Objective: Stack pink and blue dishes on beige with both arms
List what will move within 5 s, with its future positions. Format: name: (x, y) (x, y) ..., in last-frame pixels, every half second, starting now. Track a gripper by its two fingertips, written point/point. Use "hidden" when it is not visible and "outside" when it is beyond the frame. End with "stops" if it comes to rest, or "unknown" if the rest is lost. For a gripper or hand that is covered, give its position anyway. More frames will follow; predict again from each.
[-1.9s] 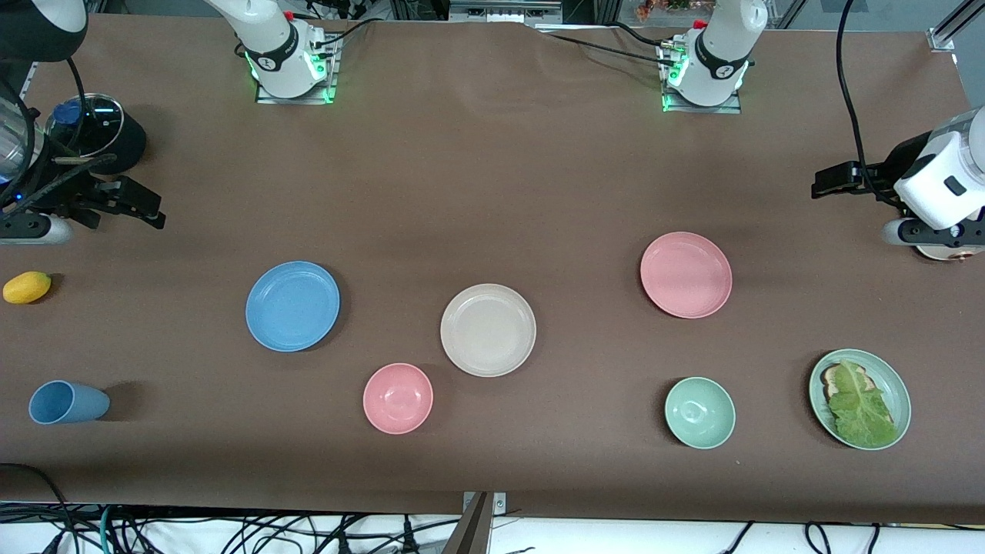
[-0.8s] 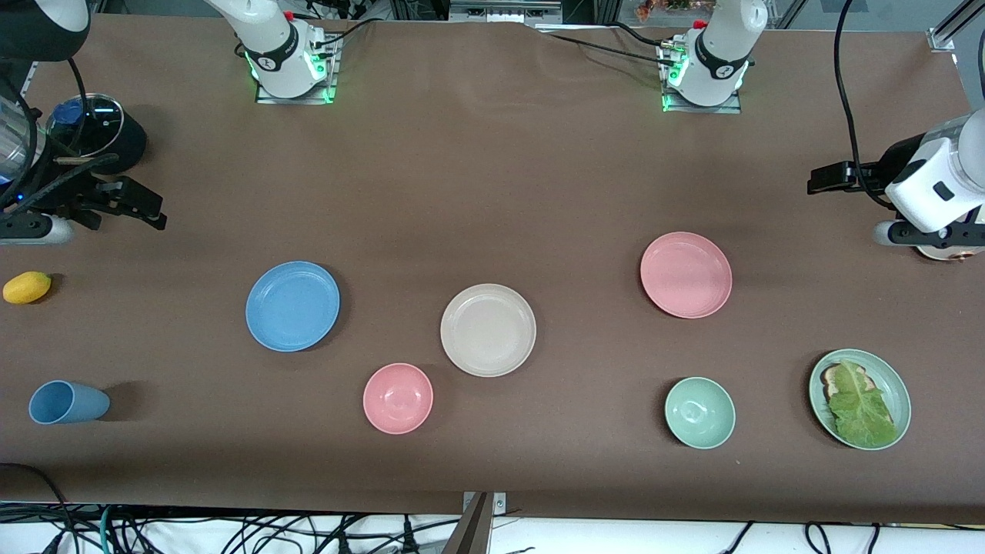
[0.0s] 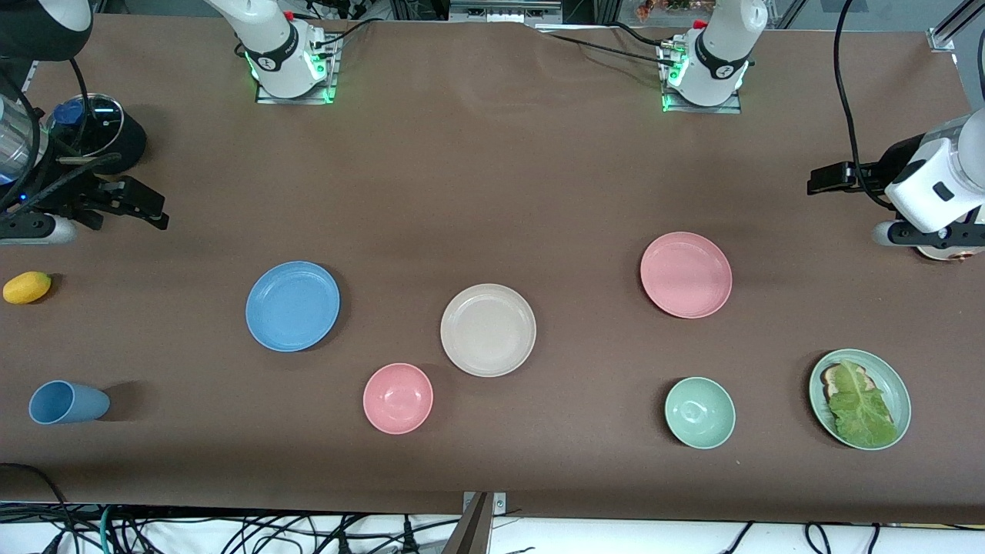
robot's left gripper: (811, 187)/(869, 189) (811, 187)/(869, 189) (811, 187)/(869, 189) (810, 188)/(868, 190) (795, 229)/(850, 230) (742, 260)/(788, 262) (737, 288)/(776, 288) (729, 288)/(764, 292) (713, 272)/(745, 278) (712, 267)/(741, 274) (718, 274)/(732, 276)
robot's right gripper: (103, 225)/(163, 225) (105, 225)/(165, 225) (105, 225)/(165, 225) (105, 226)/(165, 225) (106, 226)/(166, 225) (106, 226)/(166, 225) (105, 226)/(165, 225) (105, 227)/(165, 226) (102, 229)/(162, 228) (109, 239)/(167, 240) (154, 258)/(208, 257)

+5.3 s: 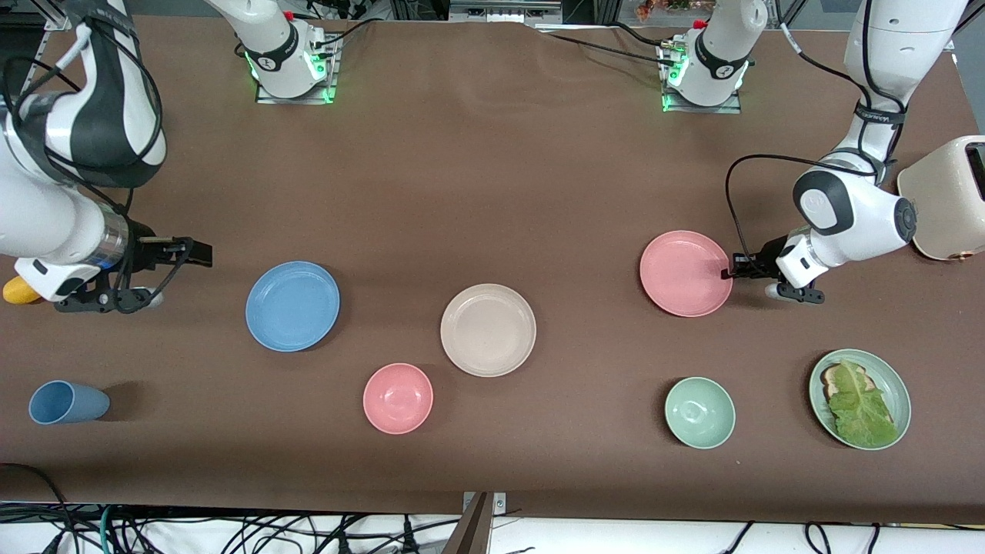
pink plate: (686, 274) (667, 290) (590, 311) (536, 322) (498, 330) (493, 331) stops
blue plate: (292, 306) (292, 306) (292, 306) (292, 306) (292, 306) (292, 308) (292, 311) (342, 308) (421, 307) (486, 312) (487, 320)
robot's left gripper: (723, 276)/(724, 277) (705, 290)/(707, 291) (630, 303)/(632, 303) (570, 316)/(572, 315) (535, 314)/(537, 314) (525, 311)/(527, 311) (523, 321)/(541, 315) (579, 312)/(619, 301) (671, 299)/(714, 297) (754, 260)/(806, 259) (819, 187)/(877, 183)
robot's right gripper: (155, 264)/(208, 262) (171, 282)/(219, 277) (208, 303)/(248, 299) (227, 309)/(262, 306) (242, 310)/(257, 309) (248, 311)/(250, 310) (237, 316)/(239, 316) (272, 311)/(274, 311) (373, 297)/(375, 298) (442, 297)/(444, 298) (445, 304)/(447, 304)

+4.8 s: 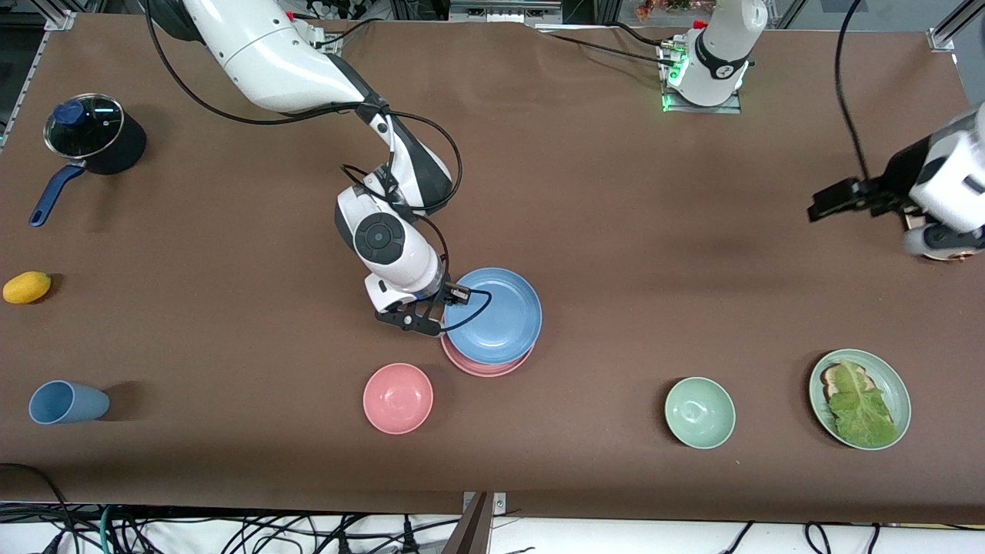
blue plate: (492, 315) (479, 326) (477, 329) (480, 329) stops
robot's left gripper: (810, 215)/(867, 211) (809, 178)/(865, 174) (821, 170)/(879, 170) (829, 169)/(887, 170) (823, 162)/(880, 164) stops
robot's right gripper: (448, 301)/(450, 301) (434, 312)/(436, 312) (433, 313)/(435, 314) (436, 312)/(437, 313) (439, 312)/(440, 313) (442, 313)/(444, 314) (430, 309)/(455, 318) (352, 331)/(395, 340) (250, 317)/(299, 323) (170, 244)/(227, 250) (143, 168)/(202, 175)

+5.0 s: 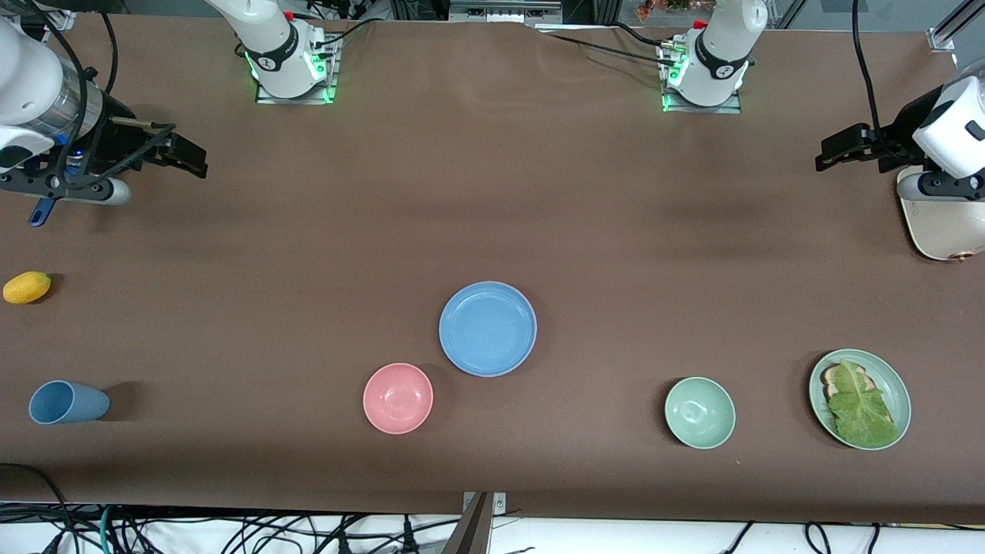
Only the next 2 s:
robot's right gripper: (143, 167)/(202, 173) (143, 167)/(202, 172) (129, 168)/(191, 170) (118, 171)/(180, 171) (121, 188)/(184, 187)

